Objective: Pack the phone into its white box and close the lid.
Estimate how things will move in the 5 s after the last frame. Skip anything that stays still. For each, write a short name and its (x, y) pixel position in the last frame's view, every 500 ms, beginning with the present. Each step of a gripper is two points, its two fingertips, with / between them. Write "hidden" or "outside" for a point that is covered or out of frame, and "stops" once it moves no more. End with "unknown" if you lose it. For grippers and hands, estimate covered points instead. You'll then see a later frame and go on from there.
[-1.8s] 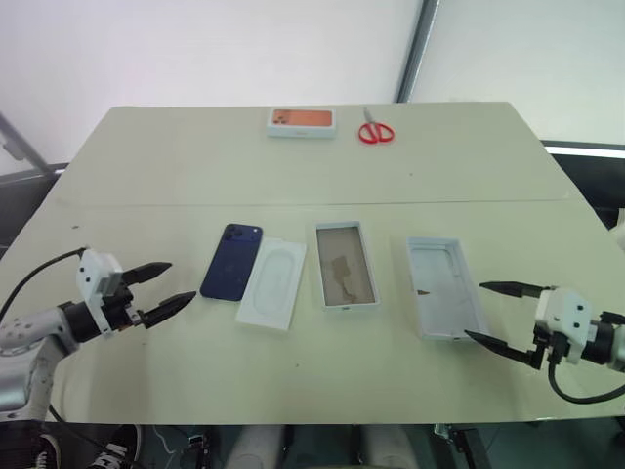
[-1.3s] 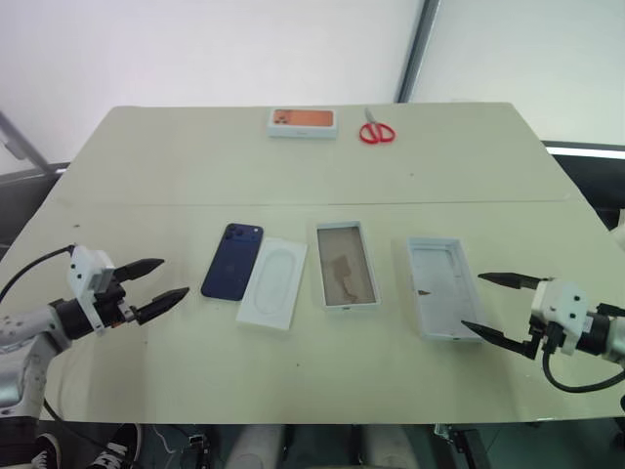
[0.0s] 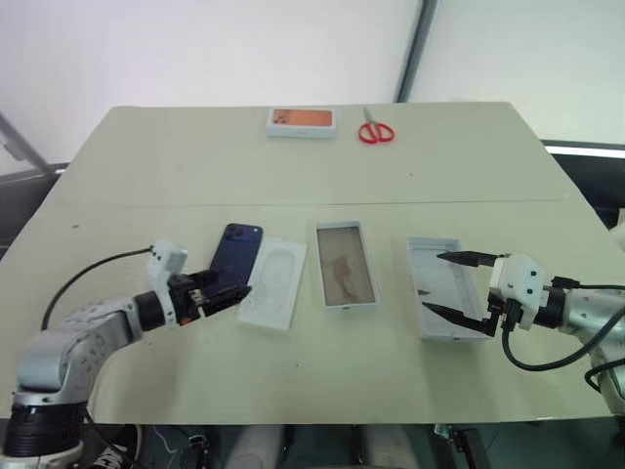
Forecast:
white insert tray: (272, 283) (274, 283) (276, 284) (278, 284) (280, 284) (276, 267) (273, 250) (274, 241) (282, 236) (294, 240) (310, 257)
white box base with brown interior: (347, 266) (347, 266) (347, 266) (347, 266) (347, 266) (347, 266) (347, 266) (348, 265) (330, 273) (317, 279) (316, 279)
left gripper: (223, 272)/(252, 287) (255, 291)/(268, 291) (263, 300)/(271, 298) (265, 307)/(270, 304) (267, 312)/(270, 310) (262, 296)/(265, 294) (258, 280)/(260, 278) (259, 273)/(261, 271) (266, 268)/(268, 266) (277, 272)/(279, 270) (291, 286)/(293, 284)
right gripper: (436, 255)/(422, 302) (436, 257)/(421, 304) (431, 258)/(417, 306) (424, 258)/(411, 308) (418, 259)/(407, 310) (390, 269)/(384, 319) (362, 278)/(361, 329) (344, 293)/(343, 321) (322, 310)/(320, 317) (336, 300)/(333, 329) (374, 278)/(366, 320)

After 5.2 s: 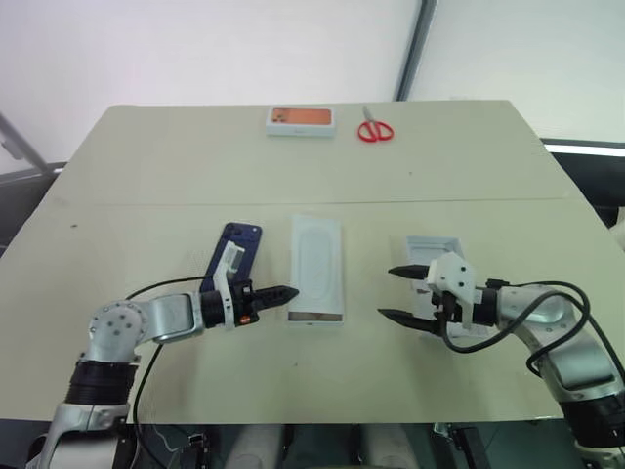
white insert tray: (316, 264) (315, 264) (315, 269) (314, 270) (313, 275) (314, 281) stops
left gripper: (297, 292)/(299, 290) (301, 286)/(312, 282) (288, 281)/(296, 277) (234, 247)/(257, 263) (224, 245)/(248, 272) (228, 246)/(252, 274) (215, 246)/(239, 268) (210, 248)/(231, 261) (219, 257)/(234, 262) (228, 266)/(238, 263) (234, 269)/(241, 265)
right gripper: (388, 271)/(377, 310) (384, 266)/(373, 305) (370, 245)/(358, 284) (327, 250)/(323, 260) (309, 281)/(309, 284) (304, 300)/(304, 303) (298, 267)/(298, 270) (278, 250)/(278, 253) (263, 256)/(263, 260) (247, 263)/(247, 266) (245, 264)/(245, 268)

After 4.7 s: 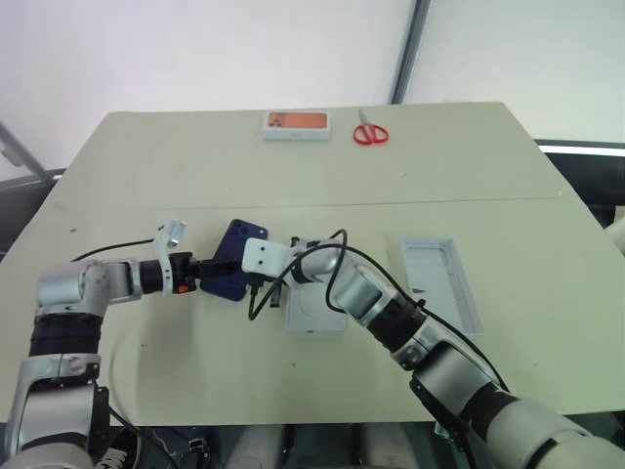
dark blue phone: (234, 260) (235, 257) (235, 253) (235, 240) (240, 230) (251, 237) (254, 238) (253, 238) (250, 237) (245, 235) (240, 231)
white insert tray: (316, 283) (316, 283) (316, 283) (312, 283) (313, 283) (316, 283) (314, 282) (304, 275) (294, 266) stops
white box base with brown interior: (316, 286) (316, 286) (316, 286) (312, 285) (313, 285) (316, 285) (314, 284) (304, 277) (294, 268) stops
left gripper: (232, 269)/(241, 264) (235, 270)/(241, 265) (238, 268)/(241, 264) (241, 254)/(244, 251) (248, 246)/(249, 243) (258, 253)/(260, 250) (262, 254)/(264, 251) (260, 253)/(262, 250) (257, 252)/(259, 249) (253, 250)/(255, 248) (247, 247)/(249, 244)
right gripper: (244, 264)/(244, 268) (245, 264)/(245, 268) (248, 257)/(246, 264) (267, 242)/(259, 268) (319, 292)/(319, 340) (314, 302)/(316, 343) (312, 311)/(311, 333) (303, 310)/(298, 320) (290, 294)/(283, 308) (297, 275)/(289, 298) (297, 264)/(294, 274)

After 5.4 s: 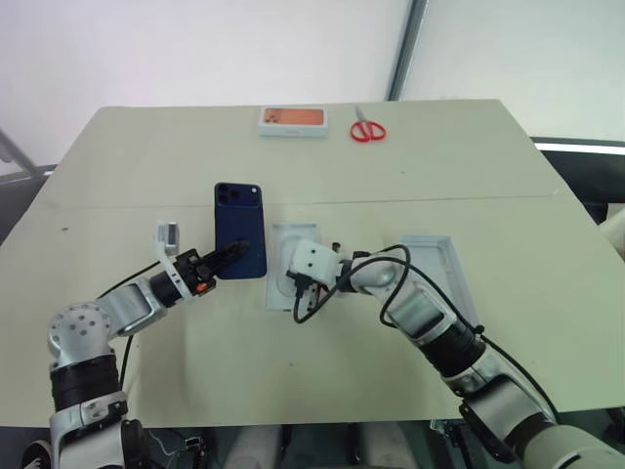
dark blue phone: (240, 231) (255, 240) (274, 252) (285, 259) (291, 263) (297, 266) (297, 266) (306, 268) (336, 276) (362, 283) (365, 285)
white box base with brown interior: (294, 268) (294, 268) (294, 268) (295, 268) (296, 268) (298, 268) (298, 268) (307, 270) (337, 278) (363, 285) (366, 287)
white box lid with blue phone picture: (439, 286) (439, 286) (439, 286) (439, 286) (439, 286) (439, 286) (439, 286) (443, 287) (452, 290) (458, 293) (456, 292)
left gripper: (248, 246)/(250, 243) (261, 254)/(263, 251) (277, 264)/(280, 260) (279, 265)/(288, 258) (270, 262)/(277, 256) (260, 259)/(266, 254) (258, 265)/(262, 264) (276, 274)/(278, 276) (306, 279)/(308, 282) (328, 282)/(330, 284) (319, 280)/(321, 282)
right gripper: (287, 273)/(287, 276) (309, 265)/(309, 268) (335, 254)/(334, 257) (344, 249)/(343, 252) (340, 248)/(339, 251) (336, 247)/(335, 250) (336, 255)/(335, 258) (339, 268)/(338, 271) (364, 284)/(363, 287) (393, 292)/(392, 295) (400, 289)/(400, 292)

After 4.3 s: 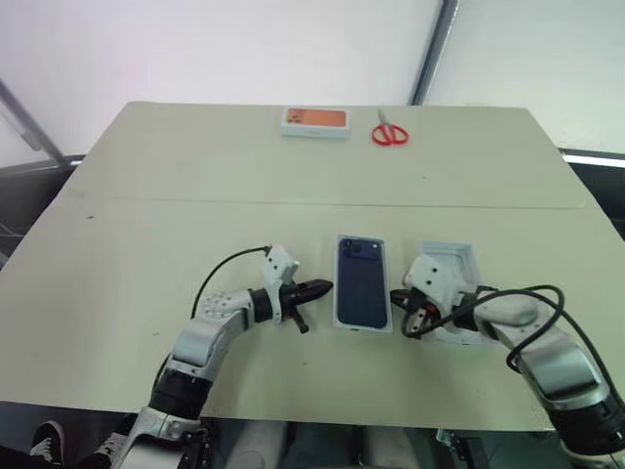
white box lid with blue phone picture: (458, 293) (457, 292) (456, 291) (455, 291) (455, 291) (454, 288) (450, 278) (446, 269) (402, 210) (333, 223) (307, 246)
left gripper: (331, 282)/(333, 285) (323, 280)/(324, 283) (314, 278)/(316, 281) (286, 261)/(298, 280) (273, 249)/(288, 284) (278, 249)/(292, 287) (279, 250)/(293, 286) (279, 250)/(295, 286) (280, 245)/(297, 279) (270, 235)/(291, 266) (266, 231)/(287, 261)
right gripper: (390, 293)/(389, 296) (397, 290)/(396, 293) (405, 287)/(404, 290) (425, 263)/(408, 280) (437, 261)/(408, 292) (433, 270)/(408, 298) (427, 268)/(410, 287) (420, 266)/(412, 276) (384, 213)/(378, 215) (326, 220)/(322, 216) (300, 241)/(295, 238)

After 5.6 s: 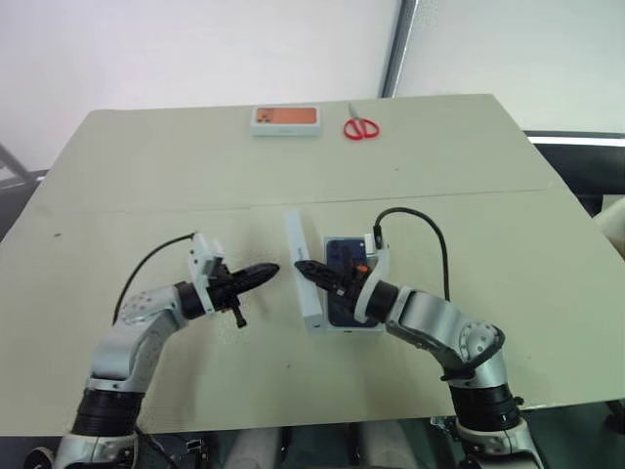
dark blue phone: (352, 283) (358, 283) (360, 284) (362, 284) (364, 284) hidden hidden hidden hidden hidden hidden
white box base with brown interior: (353, 285) (359, 285) (361, 286) (363, 286) (364, 286) (365, 286) (371, 290) stops
white box lid with blue phone picture: (306, 270) (316, 267) (330, 269) (336, 272) (343, 276) (358, 278) (371, 282) (377, 283) (378, 287) stops
left gripper: (277, 265)/(280, 268) (304, 269)/(307, 272) (310, 262)/(312, 265) (310, 258)/(312, 261) (311, 255)/(312, 258) (326, 262)/(328, 265) (338, 270)/(340, 273) (342, 272)/(344, 275) (339, 272)/(341, 275) (334, 269)/(336, 272) (329, 267)/(331, 270)
right gripper: (298, 267)/(294, 263) (311, 260)/(307, 256) (336, 255)/(332, 253) (356, 256)/(354, 256) (376, 256)/(375, 259) (388, 253)/(387, 256) (400, 263)/(399, 266) stops

